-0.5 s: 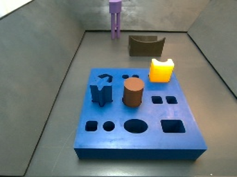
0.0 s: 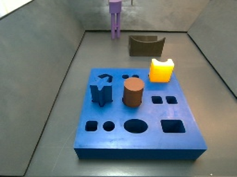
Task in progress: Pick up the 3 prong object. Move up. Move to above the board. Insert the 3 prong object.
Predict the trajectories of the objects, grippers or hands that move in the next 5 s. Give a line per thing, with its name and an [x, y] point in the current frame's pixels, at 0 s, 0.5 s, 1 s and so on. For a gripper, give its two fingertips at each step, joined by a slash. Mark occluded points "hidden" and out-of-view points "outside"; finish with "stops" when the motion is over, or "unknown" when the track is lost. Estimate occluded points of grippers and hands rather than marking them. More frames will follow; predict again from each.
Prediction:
purple three-prong peg: [116, 18] [116, 18] [116, 18] [113, 17] [113, 16] [114, 10] [110, 0] stops
gripper: [132, 5]/[110, 5] [126, 6]/[105, 6] [124, 7]/[104, 7] [118, 6]/[109, 7] [118, 5]/[110, 5] outside outside outside outside outside outside

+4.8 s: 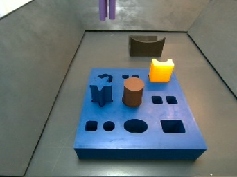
purple three-prong peg: [107, 0] [112, 0] [117, 1] [121, 2] [123, 9] [125, 19] [126, 30] [131, 34] [133, 35] [132, 38] [130, 42]
gripper: outside outside outside outside outside outside [138, 3]/[123, 5] [140, 10]/[127, 13] [144, 11]/[131, 13] [142, 16]/[129, 18] [140, 22]/[126, 24]

